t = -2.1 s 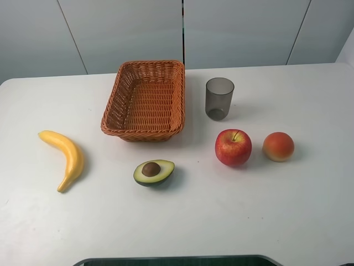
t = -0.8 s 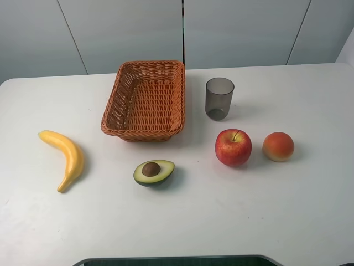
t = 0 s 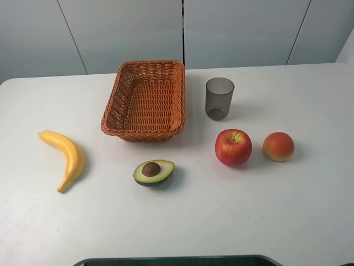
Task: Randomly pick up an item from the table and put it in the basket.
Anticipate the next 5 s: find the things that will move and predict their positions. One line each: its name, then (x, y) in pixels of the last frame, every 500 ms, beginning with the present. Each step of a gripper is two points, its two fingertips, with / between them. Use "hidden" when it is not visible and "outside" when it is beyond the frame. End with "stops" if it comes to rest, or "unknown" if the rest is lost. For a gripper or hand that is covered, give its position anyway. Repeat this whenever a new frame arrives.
black robot gripper: outside (310, 89)/(353, 78) (228, 122)/(280, 106) (157, 135)/(211, 117) (116, 151)/(169, 138) (130, 157)/(178, 150) (132, 160)/(178, 157) (131, 165)/(176, 162) (133, 171)/(177, 168) (134, 178)/(177, 174) (136, 181)/(173, 179)

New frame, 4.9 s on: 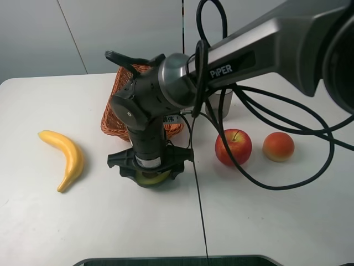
avocado half: (153, 175) (153, 174) (146, 170) (149, 130) (151, 88) (138, 43) (156, 78) (159, 91) (159, 98) (163, 96) (162, 96)
black robot gripper: (136, 181)/(173, 179) (136, 181)/(172, 179) (128, 182)/(168, 172) (128, 142)/(170, 133) (127, 100)/(170, 91) (116, 48)/(158, 45) (141, 84)/(171, 79) (142, 91)/(179, 85) (139, 91)/(185, 84) (180, 84)/(226, 80) (253, 89)/(308, 89)

